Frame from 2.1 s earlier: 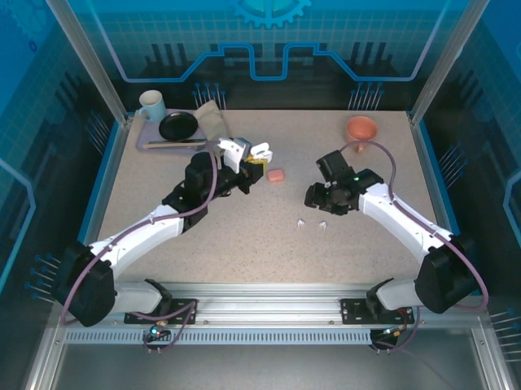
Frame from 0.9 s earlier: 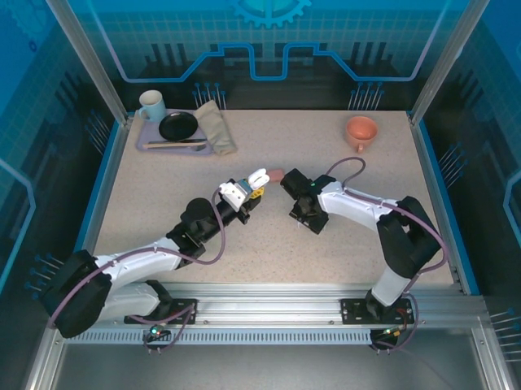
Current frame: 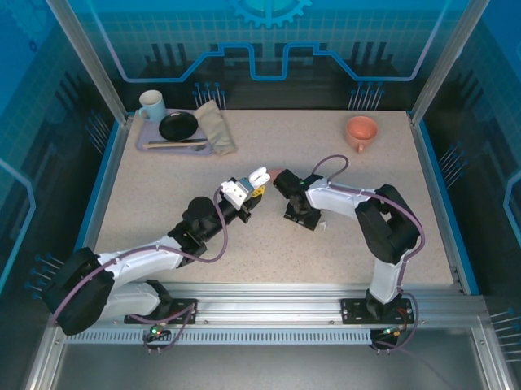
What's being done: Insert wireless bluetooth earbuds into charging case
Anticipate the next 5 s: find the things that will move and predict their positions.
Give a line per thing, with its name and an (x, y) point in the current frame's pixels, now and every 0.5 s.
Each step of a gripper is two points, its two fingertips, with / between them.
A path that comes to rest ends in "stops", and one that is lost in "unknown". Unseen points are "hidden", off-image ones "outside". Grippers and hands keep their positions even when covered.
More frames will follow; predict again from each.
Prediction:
white charging case: (259, 178) (259, 177) (260, 175) (260, 174) (260, 171) (264, 164) (275, 148) (279, 130) stops
robot's left gripper: (258, 181)/(262, 185) (258, 180)/(262, 183) (259, 178)/(263, 181) (259, 178)/(263, 181) (259, 176)/(263, 179) (261, 167)/(265, 170) (276, 150)/(280, 154) (279, 135)/(283, 138) (280, 135)/(284, 138) (282, 135)/(286, 137) (284, 138)/(288, 141)
robot's right gripper: (299, 215)/(312, 222) (297, 215)/(309, 221) (299, 216)/(309, 221) (303, 218)/(309, 221) (308, 207)/(313, 209) (309, 160)/(315, 162) (304, 118)/(310, 119) (292, 116)/(297, 116) (285, 121)/(289, 121) (286, 124)/(289, 124) (288, 129)/(291, 129)

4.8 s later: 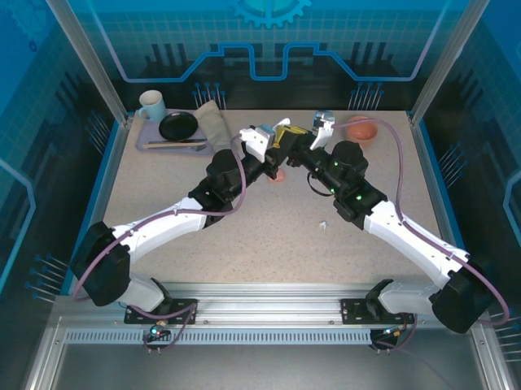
white charging case: (282, 129) (284, 132) (282, 130) hidden (282, 151) (269, 158) (258, 165) (256, 167) (256, 170) stops
white earbud: hidden hidden hidden hidden (287, 150) (274, 157) (263, 165) (261, 167) stops
robot's left gripper: (283, 136)/(287, 138) (284, 138)/(289, 141) (283, 137)/(287, 140) (282, 141)/(286, 144) (282, 153)/(286, 156) (268, 161)/(272, 165) (256, 170)/(260, 174) (255, 171)/(259, 175) stops
robot's right gripper: (286, 126)/(289, 126) (289, 131)/(292, 131) (286, 129)/(293, 129) (281, 125)/(289, 126) (304, 118)/(316, 124) (327, 171)/(347, 184) (315, 213)/(336, 216) (319, 222)/(335, 222) (320, 224)/(333, 224) (321, 223)/(332, 223) (323, 221)/(334, 221)

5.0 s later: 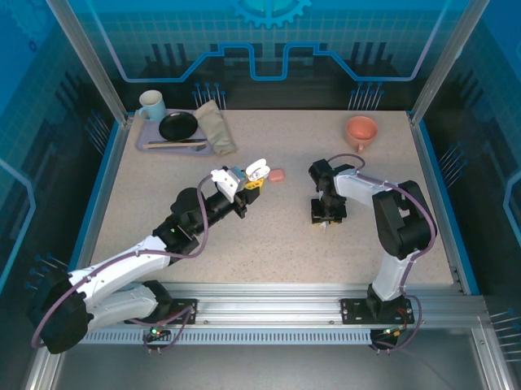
robot's right gripper: (323, 221)/(334, 221) (323, 222)/(332, 222) (323, 222)/(330, 222) (323, 222)/(332, 223) (322, 225)/(333, 226) (322, 225)/(334, 228) (322, 220)/(332, 224) (322, 222)/(333, 225) (322, 222)/(331, 225) (326, 220)/(331, 221) (323, 184)/(330, 184)

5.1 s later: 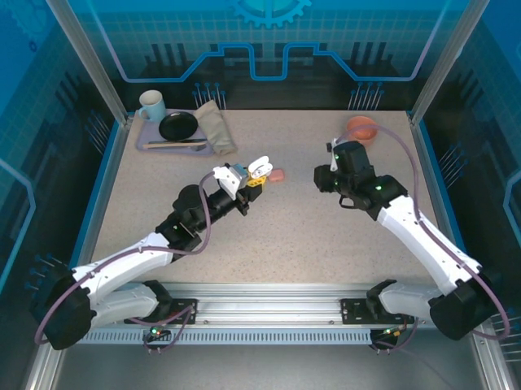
white charging case: (260, 168) (270, 164) (275, 157) (275, 157) (275, 156) (275, 156) (276, 158) (276, 158) (276, 157) (277, 159) (278, 161)
white earbud: (266, 167) (276, 164) (281, 157) hidden hidden hidden hidden hidden hidden hidden (284, 162)
white earbud: hidden hidden hidden (277, 150) (278, 151) (278, 151) (278, 155) (274, 160) (273, 160) (274, 162) (275, 164)
robot's left gripper: (259, 172)/(263, 175) (269, 168)/(273, 172) (274, 161)/(278, 164) (275, 161)/(278, 164) stops
robot's right gripper: (323, 170)/(330, 171) (306, 125)/(313, 124) (288, 134)/(295, 130) (284, 146)/(290, 142) (285, 147)/(291, 143) (286, 147)/(292, 144) (286, 151)/(293, 147) (281, 156)/(290, 150) (280, 156)/(293, 147) (290, 142)/(311, 133) (281, 114)/(301, 113)

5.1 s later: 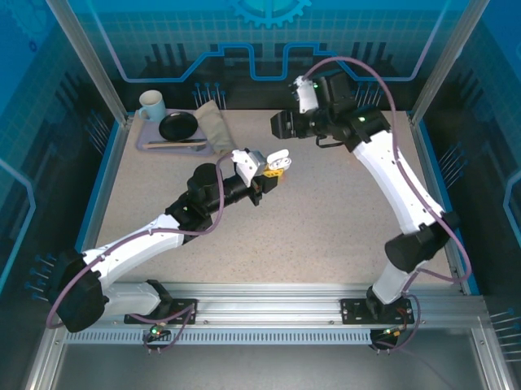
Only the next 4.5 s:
white charging case: (278, 161) (280, 168) (284, 167) (288, 184) (291, 201) stops
robot's left gripper: (277, 165)/(281, 169) (278, 169)/(281, 172) (282, 169)/(286, 171) (294, 200)/(297, 199) (285, 207)/(300, 204) (249, 188)/(274, 182) (199, 164)/(229, 170) (151, 181)/(183, 179) (169, 187)/(197, 187) (172, 183)/(198, 183)
robot's right gripper: (277, 123)/(296, 121) (279, 157)/(295, 155) (319, 176)/(337, 181) (322, 185)/(338, 191) (324, 183)/(340, 190) (331, 173)/(358, 185) (355, 185)/(386, 190) (358, 189)/(388, 194) (346, 186)/(375, 187) (342, 180)/(370, 179)

